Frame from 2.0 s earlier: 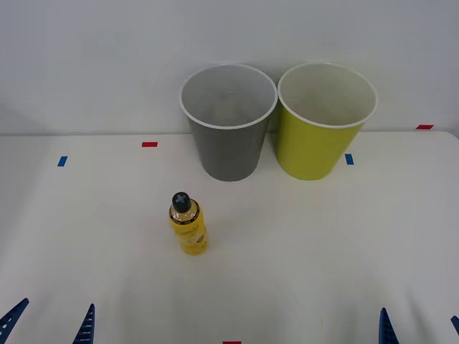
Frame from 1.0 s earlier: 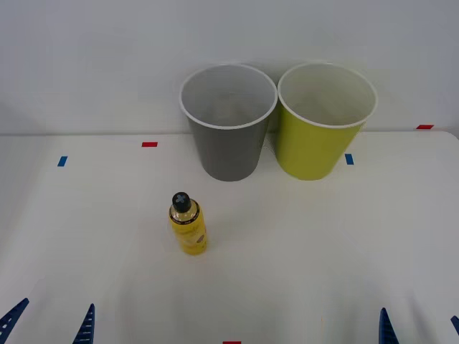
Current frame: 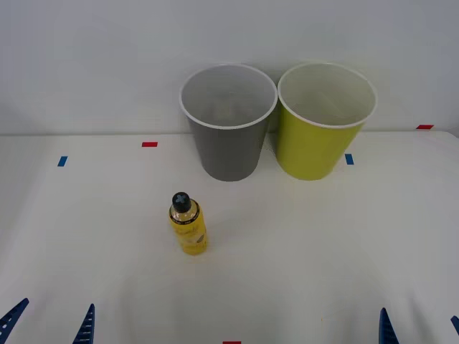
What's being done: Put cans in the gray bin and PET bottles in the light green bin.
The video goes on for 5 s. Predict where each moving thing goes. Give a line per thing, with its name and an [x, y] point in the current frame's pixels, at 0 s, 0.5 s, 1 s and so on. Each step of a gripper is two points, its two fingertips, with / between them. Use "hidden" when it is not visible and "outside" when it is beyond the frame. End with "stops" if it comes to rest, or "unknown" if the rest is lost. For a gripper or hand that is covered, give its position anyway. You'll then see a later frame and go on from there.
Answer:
robot's left gripper: [90, 308]/[29, 302] [90, 308]/[29, 302] [90, 308]/[29, 302] [91, 313]/[32, 308] [123, 301]/[70, 279] [151, 294]/[107, 262] [177, 277]/[137, 243] [191, 264]/[153, 230] [208, 245]/[170, 213] [219, 235]/[181, 205] [223, 227]/[185, 199]

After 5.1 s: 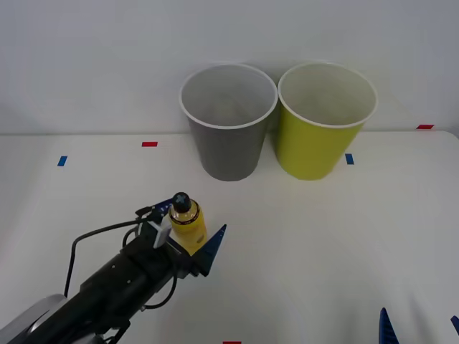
yellow bottle with black cap: [189, 225] [189, 225] [190, 225] [189, 223] [164, 201] [137, 151] [150, 83] [206, 29] [273, 4] [322, 13] [350, 30]
robot's left gripper: [223, 227]/[185, 199] [216, 221]/[188, 201] [205, 214]/[197, 208] [206, 211]/[197, 205] [182, 196]/[173, 189] [154, 150]/[146, 140] [165, 75]/[154, 65] [223, 8]/[212, 1] outside outside [371, 11]/[359, 6]

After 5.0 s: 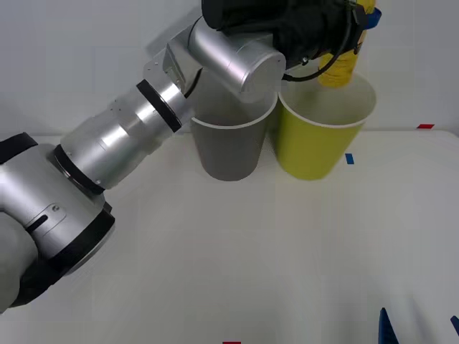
yellow bottle with black cap: [350, 30] [343, 62] [336, 94] [330, 120] [331, 121] [332, 122] [329, 121] [320, 120] [312, 121] stops
robot's left gripper: [371, 11]/[359, 6] [381, 11]/[369, 6] [391, 16]/[354, 1] [349, 19]/outside [215, 56]/[171, 32] [175, 119]/[131, 95] [139, 178]/[88, 161] [125, 214]/[69, 199] [120, 276]/[66, 264] [103, 314]/[44, 308] [100, 319]/[40, 313]

